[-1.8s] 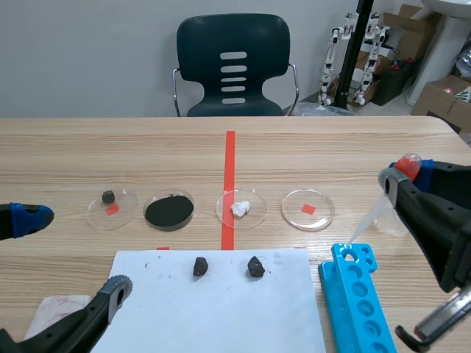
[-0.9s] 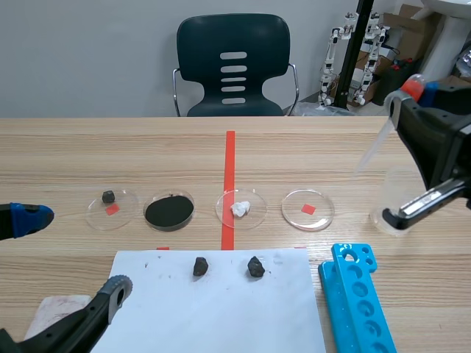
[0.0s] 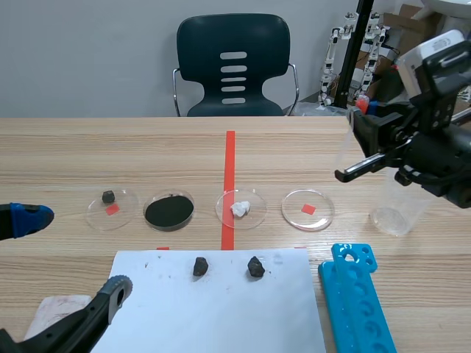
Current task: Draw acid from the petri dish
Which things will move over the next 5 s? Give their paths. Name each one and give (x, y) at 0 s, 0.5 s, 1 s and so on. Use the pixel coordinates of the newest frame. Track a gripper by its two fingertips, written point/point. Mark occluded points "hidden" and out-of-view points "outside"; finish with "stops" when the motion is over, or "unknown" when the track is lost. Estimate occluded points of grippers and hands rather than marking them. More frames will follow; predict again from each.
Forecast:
clear plastic dropper with red bulb: (350, 129) (337, 147) (325, 165) (325, 168) (327, 175) stops
right gripper: (351, 112)/(361, 107) (337, 130)/(346, 126) (323, 148)/(331, 144) (324, 151)/(332, 147) (327, 158)/(335, 154) stops

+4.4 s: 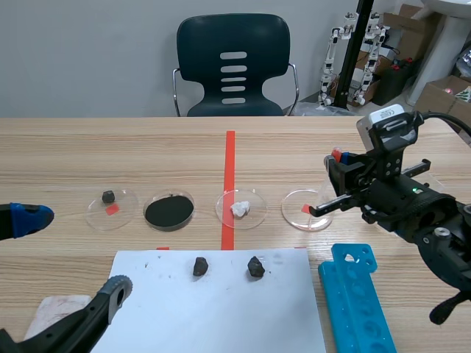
clear plastic dropper with red bulb: (327, 176) (328, 176) (328, 176) (328, 176) (328, 176) (328, 176) (328, 174) (325, 163) (329, 154) (335, 146) (333, 147)
right gripper: (327, 160)/(336, 156) (327, 160)/(337, 156) (326, 160)/(339, 155) (326, 160)/(339, 155) (326, 160)/(339, 155) (326, 160)/(339, 155) (325, 157)/(338, 153) (322, 145)/(335, 140) (324, 136)/(338, 131) (329, 129)/(345, 123) (326, 128)/(343, 121)

